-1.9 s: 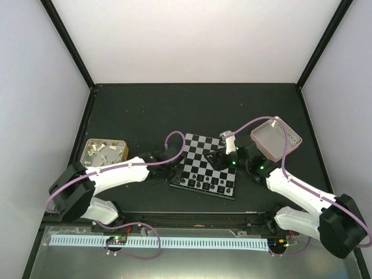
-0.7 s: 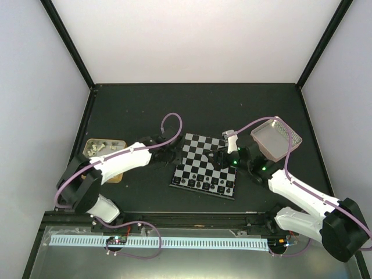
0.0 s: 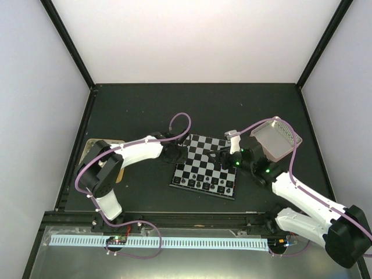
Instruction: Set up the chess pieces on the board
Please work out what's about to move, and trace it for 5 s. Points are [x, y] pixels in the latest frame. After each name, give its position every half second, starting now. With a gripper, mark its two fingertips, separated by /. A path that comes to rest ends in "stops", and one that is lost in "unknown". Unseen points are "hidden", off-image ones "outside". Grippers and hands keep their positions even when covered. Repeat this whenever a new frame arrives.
left gripper: [185, 162]/[187, 155] [187, 162]/[188, 155] [188, 162]/[189, 156] [190, 164]/[191, 159] [193, 162]/[194, 158] [196, 160]/[196, 156] [198, 158]/[198, 155] [198, 157]/[198, 154] [193, 156]/[194, 151] [173, 155]/[174, 149] [153, 156]/[154, 149]
right gripper: [206, 153]/[210, 160] [206, 153]/[210, 160] [206, 154]/[210, 161] [200, 160]/[202, 165] [198, 160]/[200, 165] [197, 159]/[199, 163] [196, 157]/[198, 162] [198, 156]/[199, 161] [200, 157]/[201, 161] [192, 166]/[195, 170] [182, 176]/[187, 180]

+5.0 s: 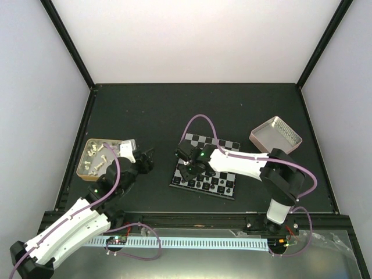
left gripper: [153, 156]/[154, 149] [153, 156]/[154, 149] [165, 158]/[165, 151] [178, 161]/[179, 154] [182, 161]/[183, 156] [184, 160]/[185, 155] [187, 160]/[187, 156] [189, 160]/[189, 156] [195, 156]/[195, 153] [196, 156]/[196, 153] [188, 155]/[188, 150]
right gripper: [183, 176]/[187, 180] [182, 176]/[186, 180] [184, 171]/[188, 174] [194, 170]/[197, 173] [204, 166]/[207, 170] [204, 165]/[206, 169] [203, 162]/[205, 166] [201, 159]/[203, 163] [196, 155]/[197, 159] stops

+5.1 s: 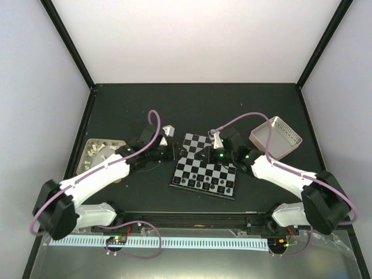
left gripper: [187, 155]/[187, 150] [163, 149]/[163, 144] [149, 146]/[149, 141] stops
right gripper: [195, 154]/[195, 157] [185, 163]/[187, 167] [177, 172]/[181, 176] [176, 173]/[180, 177] [176, 173]/[181, 178] [178, 173]/[183, 177] [181, 175]/[185, 179] [181, 175]/[185, 179] [181, 176]/[185, 180] [181, 176]/[185, 180] [182, 174]/[186, 177]

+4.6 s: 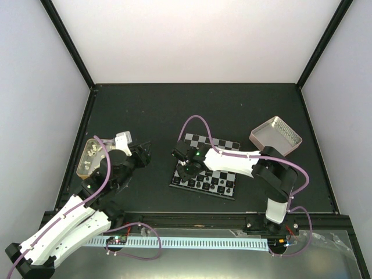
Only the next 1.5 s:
right gripper: [181, 176]/[185, 180] [182, 173]/[187, 177] [184, 170]/[188, 173] [223, 146]/[224, 154]

